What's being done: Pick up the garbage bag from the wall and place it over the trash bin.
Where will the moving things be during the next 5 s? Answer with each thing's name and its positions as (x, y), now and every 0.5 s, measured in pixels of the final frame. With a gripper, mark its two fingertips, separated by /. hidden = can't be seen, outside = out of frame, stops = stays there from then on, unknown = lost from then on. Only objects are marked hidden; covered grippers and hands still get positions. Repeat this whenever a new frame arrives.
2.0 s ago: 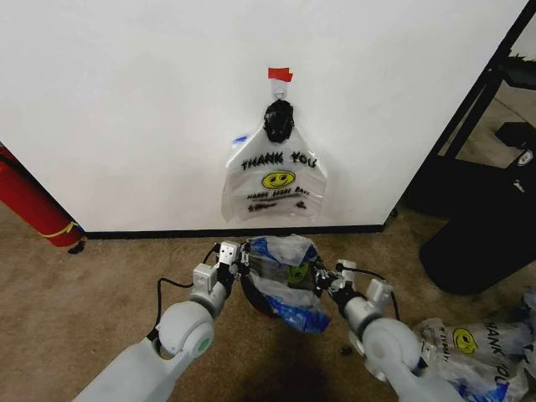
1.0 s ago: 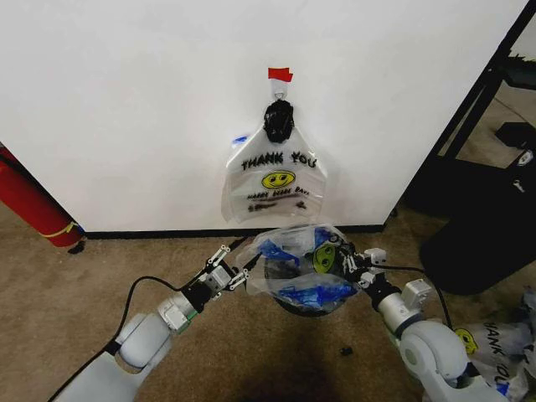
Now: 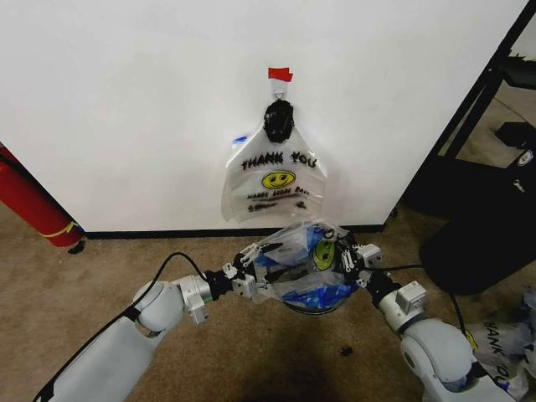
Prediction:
translucent smiley garbage bag with blue handles: (305, 267) (303, 268) (297, 271) (302, 266) (306, 259) (301, 253) (297, 255) (293, 252) (295, 246) (303, 241) (309, 237)
red trash bin with black rim: (312, 277) (309, 279) (303, 283) (300, 274) (304, 265) (301, 256) (296, 256) (292, 253) (295, 249) (303, 245) (309, 242)
robot's left gripper: (280, 246)/(284, 269) (280, 255)/(282, 260) (264, 216)/(264, 216) (245, 231)/(245, 231) (230, 223)/(238, 226) (239, 274)/(263, 270) (288, 294)/(310, 279) (295, 289)/(311, 278) (296, 287)/(300, 285) (299, 287)/(300, 287) (268, 287)/(268, 287)
robot's right gripper: (336, 237)/(336, 237) (335, 238)/(334, 238) (330, 245)/(330, 245) (332, 239)/(332, 240) (341, 242)/(341, 243) (333, 243)/(333, 243) (331, 244)/(331, 244) (326, 241)/(325, 241) (329, 237)/(329, 237) (331, 235)/(331, 235) (347, 236)/(347, 235)

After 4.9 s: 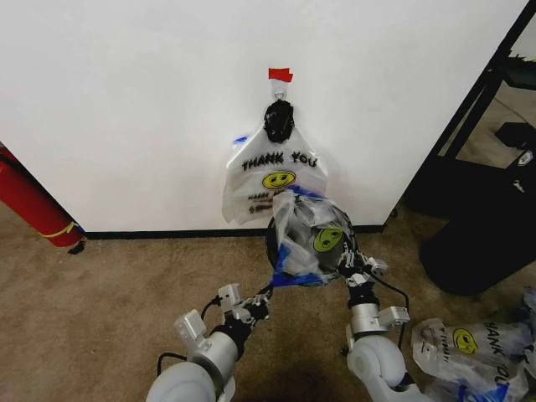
translucent smiley garbage bag with blue handles: (310, 236) (305, 241) (308, 247) (312, 253) (294, 254) (286, 253) (285, 252) (288, 253) (290, 256) (289, 258) (295, 254)
red trash bin with black rim: (310, 241) (307, 243) (309, 250) (312, 252) (296, 254) (288, 255) (287, 254) (290, 254) (291, 253) (291, 255) (296, 249)
robot's left gripper: (275, 286)/(275, 286) (261, 300)/(261, 300) (235, 278)/(235, 278) (253, 260)/(258, 261) (267, 248)/(288, 265) (246, 237)/(271, 252) (245, 235)/(253, 239) (245, 238)/(245, 238) (242, 238)/(242, 238) (252, 234)/(254, 235) (229, 241)/(249, 247)
robot's right gripper: (347, 234)/(346, 234) (343, 239)/(343, 239) (346, 246)/(346, 246) (346, 243)/(346, 243) (325, 240)/(325, 240) (322, 240)/(322, 240) (324, 239)/(323, 239) (325, 238)/(325, 238) (332, 237)/(331, 237) (329, 247)/(328, 247) (334, 249)/(333, 248)

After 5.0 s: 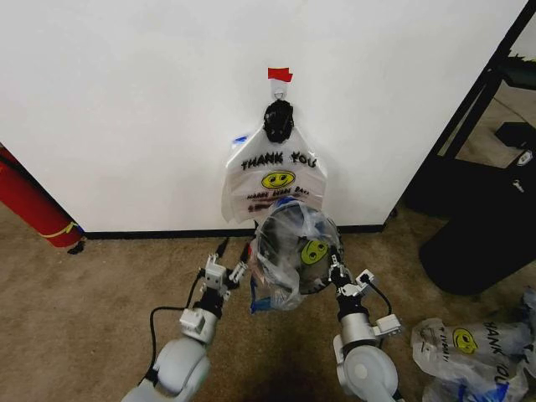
translucent smiley garbage bag with blue handles: (295, 254) (306, 245) (301, 248) (295, 248) (296, 250) (296, 249) (289, 258) (272, 260) (262, 265) (251, 269) (247, 274)
red trash bin with black rim: (296, 249) (307, 242) (302, 245) (298, 246) (299, 245) (299, 247) (289, 256) (273, 261) (262, 267) (252, 274) (248, 280)
robot's left gripper: (229, 241)/(249, 247) (233, 268)/(260, 290) (238, 268)/(266, 287) (230, 266)/(256, 283) (250, 279)/(270, 308) (198, 240)/(231, 251) (248, 248)/(268, 251) (272, 264)/(272, 264) (263, 257)/(264, 257) (252, 246)/(252, 246) (249, 242)/(249, 242)
robot's right gripper: (334, 249)/(333, 248) (345, 244)/(345, 244) (341, 246)/(341, 246) (337, 248)/(337, 248) (336, 246)/(335, 246) (338, 247)/(338, 246) (325, 250)/(325, 250) (307, 245)/(307, 245) (299, 249)/(299, 249) (292, 253)/(292, 253) (286, 259)/(285, 260)

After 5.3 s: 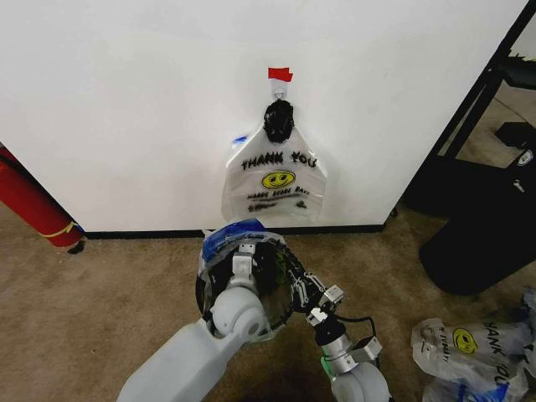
translucent smiley garbage bag with blue handles: (247, 277) (247, 275) (255, 269) (266, 260) (279, 261) (272, 270) (270, 272) (270, 273) (271, 273) (277, 267) (296, 253)
red trash bin with black rim: (247, 283) (250, 277) (259, 271) (271, 262) (281, 262) (275, 269) (273, 270) (273, 270) (273, 271) (278, 267) (296, 253)
robot's left gripper: (252, 245)/(252, 245) (267, 274)/(267, 274) (252, 261)/(253, 261) (284, 282)/(286, 283) (257, 246)/(280, 258) (233, 217)/(268, 238) (218, 214)/(252, 232) (204, 211)/(236, 227) (205, 201)/(236, 218) (221, 184)/(250, 204) (211, 197)/(242, 210)
robot's right gripper: (288, 257)/(287, 258) (287, 255)/(287, 255) (282, 260)/(281, 260) (310, 246)/(310, 246) (318, 249)/(318, 249) (314, 249)/(313, 249) (315, 251)/(315, 251) (313, 250)/(313, 250) (316, 250)/(315, 250) (315, 252)/(315, 252) (333, 250)/(333, 250)

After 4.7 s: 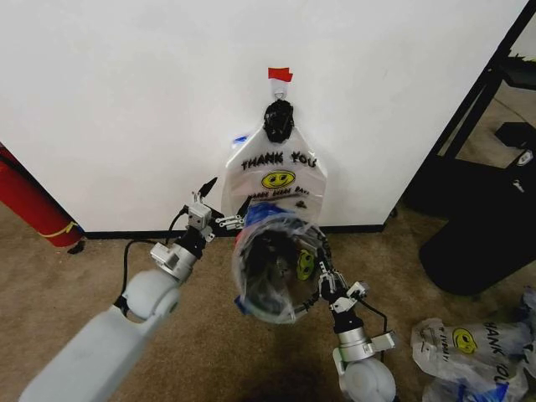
translucent smiley garbage bag with blue handles: (281, 264) (300, 252) (304, 249) (301, 248) (294, 244) (304, 240) (305, 240) (304, 240) (298, 239) (296, 240) (296, 234)
red trash bin with black rim: (281, 265) (300, 251) (305, 247) (301, 246) (296, 242) (304, 239) (306, 240) (305, 240) (301, 239) (299, 240) (300, 234)
robot's left gripper: (215, 181)/(247, 196) (213, 216)/(241, 235) (238, 240)/(261, 267) (225, 232)/(252, 253) (210, 235)/(236, 253) (225, 246)/(246, 273) (238, 244)/(255, 265) (246, 244)/(252, 250) (243, 246)/(243, 246) (243, 253)/(243, 253) (234, 253)/(245, 267)
robot's right gripper: (321, 252)/(321, 252) (340, 251)/(340, 251) (341, 251)/(341, 251) (339, 250)/(339, 250) (334, 245)/(333, 245) (342, 241)/(342, 241) (344, 242)/(344, 241) (343, 241)/(343, 241) (343, 240)/(343, 240) stops

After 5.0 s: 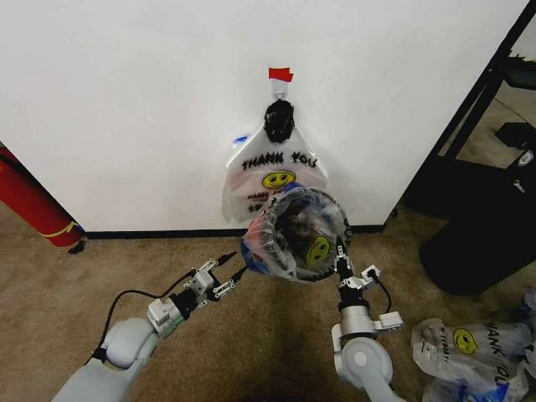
translucent smiley garbage bag with blue handles: (296, 234) (296, 240) (284, 242) (276, 244) (268, 250) (264, 253) (259, 255) (251, 260) (250, 258) (251, 258) (259, 255)
red trash bin with black rim: (300, 234) (298, 240) (287, 244) (280, 247) (272, 255) (268, 260) (262, 262) (254, 267) (252, 265) (251, 265) (261, 261)
robot's left gripper: (234, 253)/(245, 267) (240, 231)/(269, 241) (280, 254)/(289, 256) (286, 243)/(286, 243) (274, 225)/(274, 225) (263, 224)/(263, 224) (266, 243)/(266, 243) (259, 255)/(259, 255) (259, 257)/(260, 257) (253, 245)/(253, 245) (271, 254)/(271, 255)
robot's right gripper: (339, 240)/(339, 239) (331, 241)/(331, 241) (322, 241)/(321, 241) (317, 240)/(317, 239) (311, 246)/(311, 246) (306, 249)/(306, 249) (302, 246)/(302, 246) (296, 250)/(295, 250) (293, 248)/(292, 249) (292, 247)/(292, 247) (303, 244)/(302, 244)

